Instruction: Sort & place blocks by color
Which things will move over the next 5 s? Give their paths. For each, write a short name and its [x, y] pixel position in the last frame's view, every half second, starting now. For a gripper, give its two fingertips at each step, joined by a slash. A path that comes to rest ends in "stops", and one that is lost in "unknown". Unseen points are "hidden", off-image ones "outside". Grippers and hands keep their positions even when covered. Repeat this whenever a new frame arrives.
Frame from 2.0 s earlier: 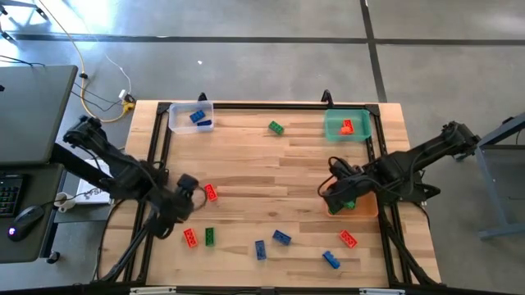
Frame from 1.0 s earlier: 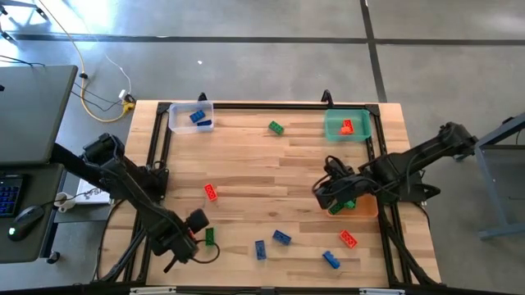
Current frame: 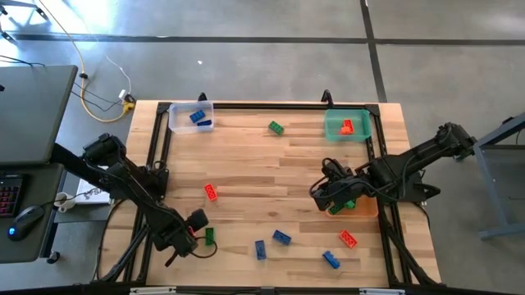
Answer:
red brick: [190, 238] hidden hidden [215, 219] [238, 179] [249, 153] [248, 141] [249, 142] [250, 142] [256, 143] [276, 152]
robot's left gripper: [193, 229]/[182, 236] [191, 230]/[186, 234] [191, 236]/[187, 241] [213, 214]/[212, 220] [235, 175]/[236, 181] [246, 149]/[247, 155] [243, 139]/[244, 145] [244, 139]/[244, 145] [247, 138]/[247, 144] [247, 134]/[248, 145] [246, 130]/[248, 144]
robot's right gripper: [312, 193]/[319, 187] [312, 193]/[319, 187] [309, 194]/[315, 189] [292, 180]/[298, 172] [278, 150]/[283, 142] [278, 121]/[281, 113] [257, 129]/[265, 122] [248, 144]/[257, 139] [252, 140]/[256, 138] [259, 142]/[262, 140] [283, 148]/[286, 146]

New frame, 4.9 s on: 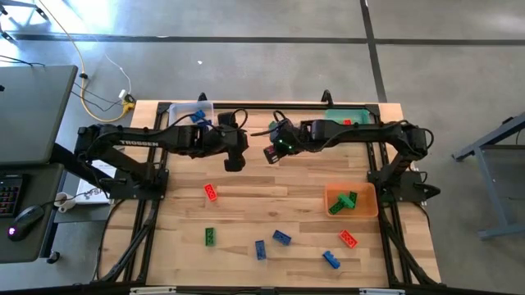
red brick: [276, 152] hidden hidden hidden hidden hidden [335, 130] stops
robot's left gripper: [247, 132]/[248, 145] [242, 123]/[246, 135] [241, 119]/[245, 132] [241, 119]/[245, 131] [241, 118]/[245, 131] [242, 118]/[246, 130] [243, 117]/[247, 130] [233, 124]/[239, 135] [222, 141]/[226, 153] [220, 142]/[225, 153] [220, 149]/[224, 160]
robot's right gripper: [276, 147]/[279, 146] [305, 147]/[308, 145] [327, 133]/[330, 131] [342, 120]/[345, 119] [336, 119]/[339, 119] [338, 116]/[341, 117] [335, 118]/[342, 118] [327, 122]/[335, 120] [314, 154]/[321, 151] [296, 181]/[303, 177] [278, 208]/[284, 199]

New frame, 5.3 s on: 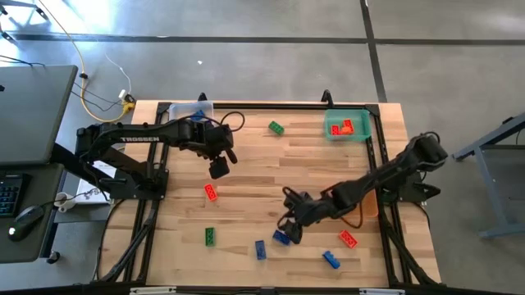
blue brick: [281, 238] [281, 238] hidden hidden hidden hidden hidden hidden hidden [239, 128] [235, 111]
robot's left gripper: [221, 150]/[225, 161] [221, 150]/[225, 161] [221, 149]/[225, 160] [221, 149]/[225, 160] [221, 149]/[225, 160] [221, 149]/[225, 160] [221, 148]/[224, 160] [213, 140]/[216, 152] [203, 132]/[206, 145] [206, 110]/[212, 125] [219, 107]/[224, 122]
robot's right gripper: [279, 228]/[284, 217] [280, 239]/[285, 228] [281, 234]/[286, 222] [279, 239]/[285, 227] [281, 244]/[286, 232] [284, 243]/[287, 238] [285, 231]/[287, 226] [269, 200]/[271, 194] [249, 158]/[250, 153] [240, 135]/[240, 130] [237, 119]/[236, 114]

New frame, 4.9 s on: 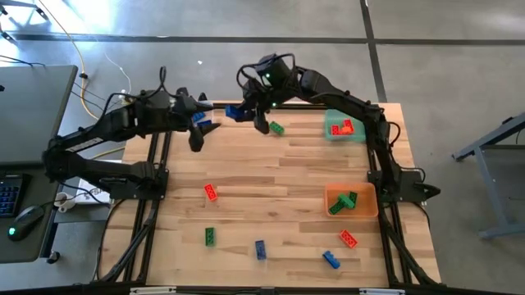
blue brick: [235, 112] [235, 109] [236, 106] hidden hidden hidden [199, 117] stops
robot's left gripper: [215, 109]/[221, 124] [230, 100]/[235, 115] [233, 95]/[238, 107] [233, 99]/[235, 106] [214, 95]/[217, 101] [208, 97]/[211, 101] [202, 105]/[206, 108] [199, 110]/[204, 114] [194, 110]/[202, 116] [193, 107]/[202, 114] [188, 102]/[197, 108]
robot's right gripper: [237, 121]/[236, 115] [238, 115]/[237, 109] [239, 114]/[237, 108] [239, 113]/[238, 102] [247, 109]/[251, 97] [259, 122]/[266, 112] [260, 138]/[268, 128] [265, 142]/[276, 134] [274, 143]/[285, 136] [272, 127]/[281, 119] [269, 124]/[278, 117]

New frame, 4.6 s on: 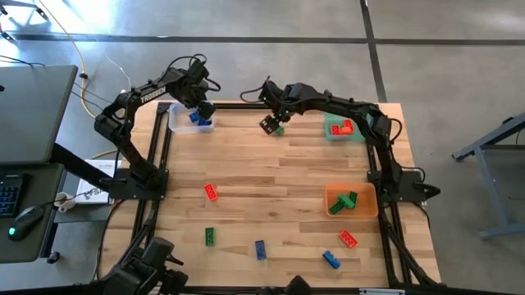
green brick: [276, 128] [276, 128] [276, 128] hidden hidden hidden hidden hidden hidden [345, 199] hidden
robot's left gripper: [193, 106]/[202, 112] [187, 102]/[197, 109] [190, 108]/[199, 115] [194, 108]/[202, 116] [195, 108]/[202, 117] [198, 108]/[205, 117] [207, 109]/[212, 119] [208, 109]/[214, 119] [208, 109]/[215, 119] [211, 115]/[219, 124] [214, 129]/[221, 138]
robot's right gripper: [271, 124]/[281, 117] [269, 126]/[277, 119] [273, 131]/[280, 124] [279, 134]/[283, 130] [280, 138]/[284, 135] [276, 150]/[280, 146] [293, 162]/[297, 157] [310, 164]/[315, 160] [330, 175]/[336, 173] [338, 194]/[343, 192] [341, 204]/[345, 201]

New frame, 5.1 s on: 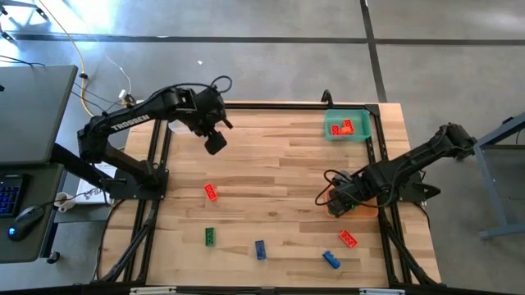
red brick: [211, 193] [211, 193] [211, 193] [211, 193] [211, 193] [211, 193] hidden hidden hidden hidden [250, 191]
robot's left gripper: [215, 132]/[221, 142] [214, 160]/[222, 170] [210, 172]/[213, 185] [211, 171]/[205, 184] [218, 173]/[210, 185] [216, 183]/[207, 193] [212, 185]/[202, 193] [213, 185]/[202, 193] [212, 188]/[208, 193] [224, 191]/[222, 196] [254, 187]/[253, 192]
robot's right gripper: [341, 205]/[346, 202] [343, 209]/[348, 205] [341, 208]/[348, 202] [339, 206]/[347, 199] [327, 199]/[335, 192] [321, 190]/[329, 183] [320, 185]/[328, 179] [319, 182]/[328, 177] [319, 182]/[328, 177] [311, 183]/[319, 177] [292, 187]/[295, 178]

